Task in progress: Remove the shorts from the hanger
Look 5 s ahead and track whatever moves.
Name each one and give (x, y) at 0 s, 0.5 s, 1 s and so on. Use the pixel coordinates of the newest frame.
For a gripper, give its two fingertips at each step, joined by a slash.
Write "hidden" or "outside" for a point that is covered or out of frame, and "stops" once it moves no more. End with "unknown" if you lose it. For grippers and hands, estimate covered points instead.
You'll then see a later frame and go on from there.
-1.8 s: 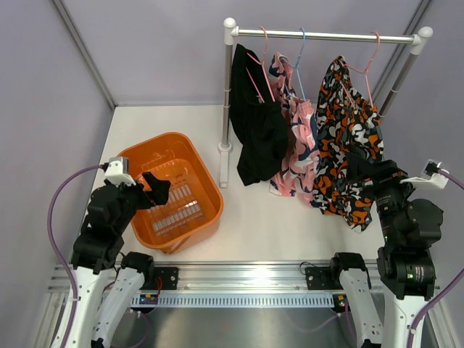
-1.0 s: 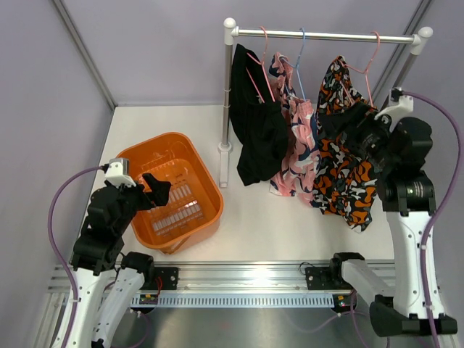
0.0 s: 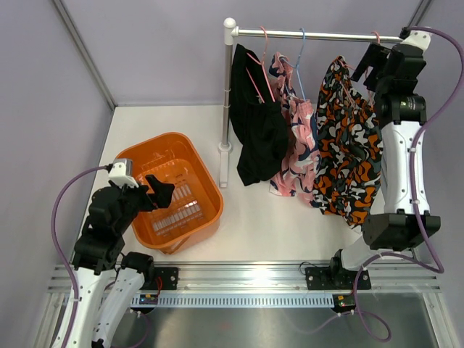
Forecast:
orange camouflage shorts: (347, 149) (347, 149) (347, 149) (345, 148) (344, 146) (346, 144) (347, 167) (327, 187) (306, 198) (283, 204) (274, 205)
pink wire hanger: (362, 86) (362, 86) (362, 86) (359, 86) (361, 87) (373, 88) (383, 132) (369, 181) (323, 145) (268, 145) (255, 145)
robot's left gripper: (149, 186)/(173, 184) (149, 186)/(173, 185) (149, 186)/(174, 185) (149, 186)/(174, 185) (149, 186)/(173, 185) (149, 186)/(173, 185) (151, 187)/(176, 186) (152, 186)/(176, 186) (151, 162)/(175, 163) (167, 156)/(189, 157) (188, 151)/(210, 153)
robot's right gripper: (361, 69)/(390, 79) (356, 66)/(381, 76) (358, 67)/(373, 73) (358, 69)/(365, 72) (362, 69)/(363, 70) (379, 61)/(380, 62) (388, 107)/(389, 107) (411, 176)/(413, 174) (329, 122)/(330, 121) (259, 136)/(259, 135) (249, 133)/(250, 132)

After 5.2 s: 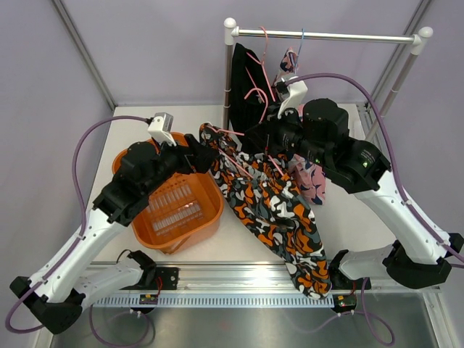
orange camouflage shorts: (270, 205) (271, 206) (272, 208) (271, 206) (272, 207) (277, 209) (279, 211) (279, 212) (275, 209) (272, 216) (269, 231)
pink wire hanger: (252, 144) (251, 145) (251, 147) (251, 144) (253, 146) (260, 148) (260, 147) (261, 148) (264, 148) (267, 143) (281, 117)
robot's left gripper: (194, 148)/(217, 149) (194, 144)/(217, 142) (198, 142)/(221, 140) (203, 139)/(216, 138) (209, 138)/(209, 138) (199, 137)/(217, 135) (205, 137)/(226, 137) (219, 137)/(221, 137) (210, 131)/(210, 131) (220, 133)/(220, 133) (268, 187)/(268, 188)
robot's right gripper: (247, 132)/(248, 132) (247, 133)/(248, 133) (245, 136)/(247, 135) (247, 133)/(248, 132) (248, 135)/(250, 134) (256, 136)/(258, 136) (255, 135)/(257, 134) (257, 136)/(258, 135) (263, 138)/(264, 138) (275, 139)/(276, 138) (272, 101)/(273, 101)

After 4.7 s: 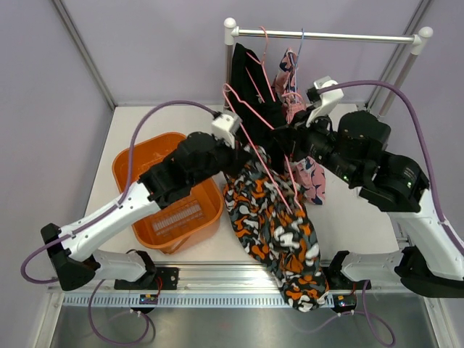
orange camouflage shorts: (274, 226) (265, 234) (142, 113) (168, 152) (185, 183) (179, 192) (176, 197) (174, 197) stops
pink wire hanger: (268, 141) (289, 100) (327, 103) (335, 114) (337, 122) (339, 124) (348, 135) (350, 139) (348, 116) (348, 90) (347, 83)
robot's left gripper: (250, 154)/(251, 154) (252, 154)/(252, 154) (46, 26)/(47, 26) (197, 89)/(198, 90) (181, 113)/(181, 113) (141, 152)/(141, 152) (157, 193)/(175, 179) (147, 158)/(169, 150) (150, 162)/(172, 159) (159, 176)/(180, 174) (158, 177)/(180, 177)
robot's right gripper: (272, 131)/(273, 130) (292, 81)/(294, 81) (337, 85)/(339, 84) (341, 96)/(343, 96) (341, 106)/(343, 106) (342, 107)/(344, 106) (349, 113)/(351, 112) (353, 125)/(355, 125) (354, 89)/(356, 90) (352, 71)/(354, 71) (349, 62)/(350, 62)

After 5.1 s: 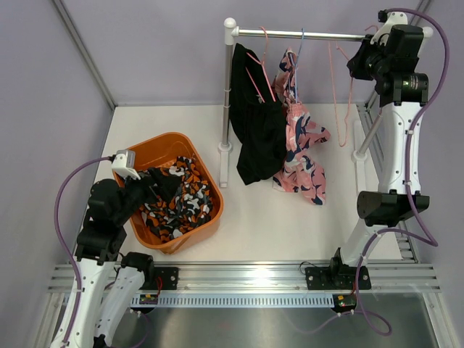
pink wire hanger: (347, 83) (354, 88) (362, 92) (363, 90) (365, 89) (366, 87) (367, 86) (365, 87) (363, 87) (360, 87) (359, 87)
pink and navy patterned shorts: (299, 138) (299, 138) (299, 138) (299, 138) (299, 138) (299, 138) (299, 138) (299, 138) (298, 139) (299, 145) (308, 188)
blue wire hanger: (294, 84) (294, 84) (294, 84) (294, 84) (294, 84) (294, 84) (295, 84) (296, 82) (299, 82) (311, 87) (331, 143)
robot's left gripper: (158, 177)/(180, 177) (157, 177)/(180, 177) (157, 177)/(179, 177) (157, 177)/(179, 177) (156, 181)/(179, 181) (148, 183)/(173, 184) (147, 183)/(172, 184) (147, 184)/(172, 185) (147, 184)/(172, 186) (148, 184)/(172, 186) (159, 172)/(183, 175)
robot's right gripper: (350, 64)/(351, 64) (354, 67)/(356, 67) (352, 65)/(368, 70) (365, 72)/(386, 80) (300, 73)/(321, 75) (295, 61)/(312, 62) (290, 65)/(301, 66) (298, 60)/(298, 60) (300, 57)/(300, 57) (315, 64)/(315, 64) (338, 134)/(338, 134)

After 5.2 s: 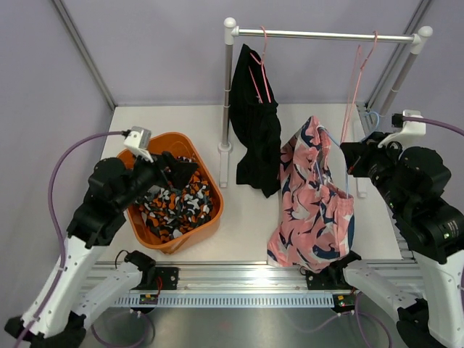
pink and navy patterned shorts: (311, 203) (312, 211) (312, 215) (315, 219) (316, 219) (319, 217) (319, 225) (309, 250) (206, 187) (150, 168) (158, 184)
blue wire hanger: (338, 163) (336, 172) (338, 175) (341, 179) (342, 181) (345, 182) (345, 181) (342, 171) (346, 166) (347, 167) (345, 171)
robot's left gripper: (175, 158)/(197, 164) (259, 154)/(285, 167) (292, 144)/(321, 156) (301, 150)/(320, 158) (309, 142)/(309, 142) (303, 130)/(304, 130) (304, 151)/(305, 151) (318, 236)/(319, 237) (182, 104)/(183, 105) (157, 92)/(158, 92) (163, 102)/(164, 102)
robot's right gripper: (344, 144)/(344, 144) (342, 153)/(342, 153) (342, 157)/(342, 157) (346, 162)/(346, 162) (348, 163)/(348, 163) (354, 168)/(354, 168) (355, 168)/(355, 168) (348, 147)/(348, 147) (357, 136)/(357, 136) (359, 138)/(359, 138) (356, 143)/(356, 143)

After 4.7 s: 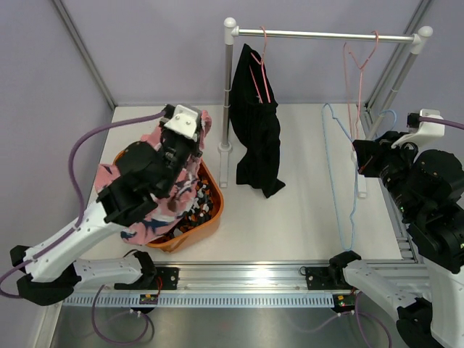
pink and navy patterned shorts: (155, 181) (159, 186) (166, 191) stops
blue wire hanger: (346, 169) (345, 173) (344, 173) (338, 164) (331, 124) (323, 89) (318, 84) (322, 86) (328, 86) stops
robot's left gripper: (201, 112)/(202, 112) (149, 135)/(150, 135) (175, 197)/(178, 193) (159, 152)/(178, 142) (157, 160)/(180, 162) (153, 186)/(177, 191) stops
robot's right gripper: (357, 140)/(357, 140) (355, 144)/(355, 144) (353, 146)/(353, 146) (346, 139)/(346, 139) (328, 93)/(328, 93) (322, 64)/(322, 64) (319, 54)/(319, 54) (319, 65)/(326, 64) (327, 64)/(349, 65) (260, 78)/(282, 74) (252, 69)/(270, 65)

